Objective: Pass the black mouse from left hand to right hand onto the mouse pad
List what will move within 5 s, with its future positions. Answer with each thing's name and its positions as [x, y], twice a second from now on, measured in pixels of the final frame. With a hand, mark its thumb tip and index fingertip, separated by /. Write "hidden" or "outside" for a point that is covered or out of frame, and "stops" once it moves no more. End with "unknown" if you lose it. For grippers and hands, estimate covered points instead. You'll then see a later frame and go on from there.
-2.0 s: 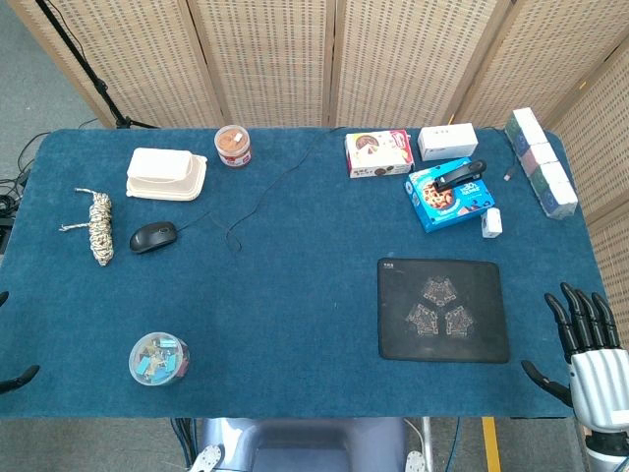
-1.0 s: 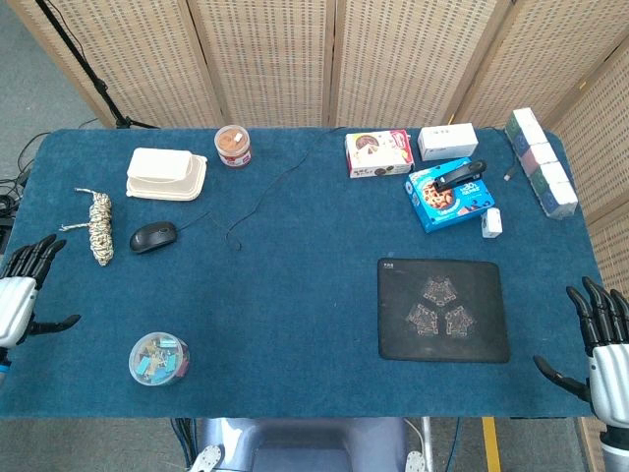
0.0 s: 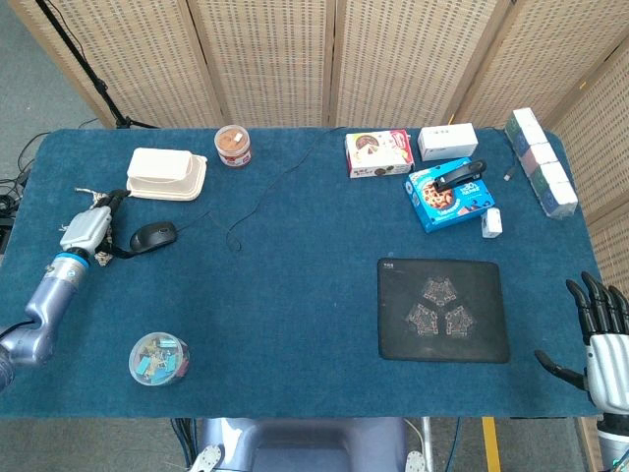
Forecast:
black wired mouse: [153, 237] [153, 237] [156, 238] [168, 243] [215, 258] [273, 286] [310, 309] [317, 314] stops
left robot hand: [134, 254]/[130, 192] [150, 258]/[152, 212] [157, 255]/[160, 222] [168, 258]/[170, 227] [212, 275]/[221, 240] [266, 303]/[283, 268] [302, 325]/[322, 291] [309, 331]/[338, 278] [250, 301]/[272, 231] [150, 288]/[146, 213] [82, 304]/[57, 225]
right robot hand: [536, 351]/[567, 280] [537, 350]/[568, 279] [536, 350]/[568, 280] [537, 351]/[569, 280] [542, 351]/[576, 280] [544, 350]/[579, 280] [545, 350]/[583, 279] [546, 350]/[585, 278] [540, 351]/[572, 279] [505, 359]/[520, 283] [434, 364]/[426, 288]

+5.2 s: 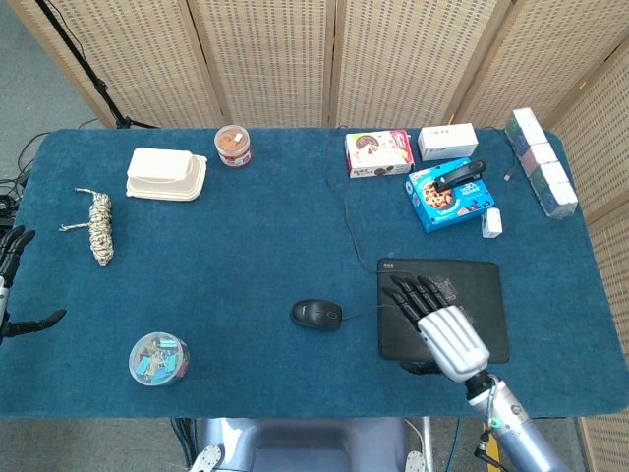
black wired mouse: [316, 314] [316, 314] [316, 314] [316, 314] [316, 314] [320, 312] [341, 310] [379, 308] [424, 295] [440, 301] [445, 307]
left robot hand: [65, 312]/[34, 232] [56, 314]/[21, 233] [52, 313]/[14, 231] [51, 313]/[14, 231] [50, 314]/[13, 232] [50, 315]/[14, 233] [55, 315]/[21, 235] [63, 314]/[34, 236] [71, 313]/[44, 236] [76, 313]/[50, 237] [78, 313]/[53, 237]
right robot hand: [401, 364]/[383, 289] [342, 355]/[323, 288] [311, 347]/[293, 287] [312, 337]/[298, 287] [312, 335]/[301, 294] [317, 330]/[304, 294] [340, 326]/[319, 296] [376, 324]/[351, 301] [423, 311]/[398, 288] [438, 317]/[414, 294] [443, 323]/[421, 300]

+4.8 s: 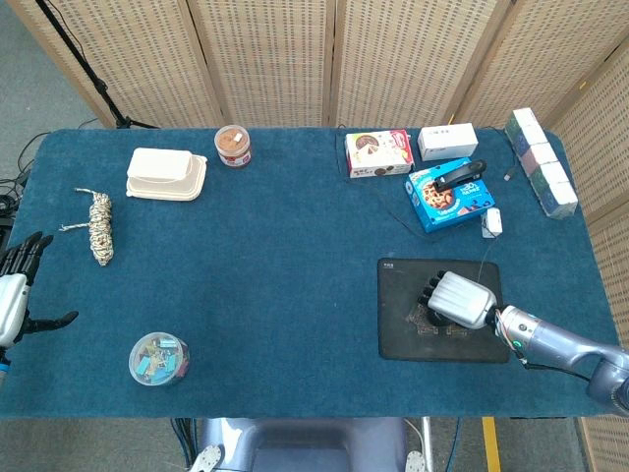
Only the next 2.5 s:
black wired mouse: [444, 308] [447, 306] [437, 292] stops
left robot hand: [78, 313]/[52, 237] [79, 314]/[55, 238] [78, 314]/[53, 238] [75, 315]/[50, 238] [72, 324]/[46, 246] [69, 337]/[41, 260]
right robot hand: [442, 324]/[419, 300] [445, 323]/[424, 300] [439, 314]/[417, 296] [447, 317]/[422, 293] [475, 323]/[443, 275] [495, 338]/[479, 268]

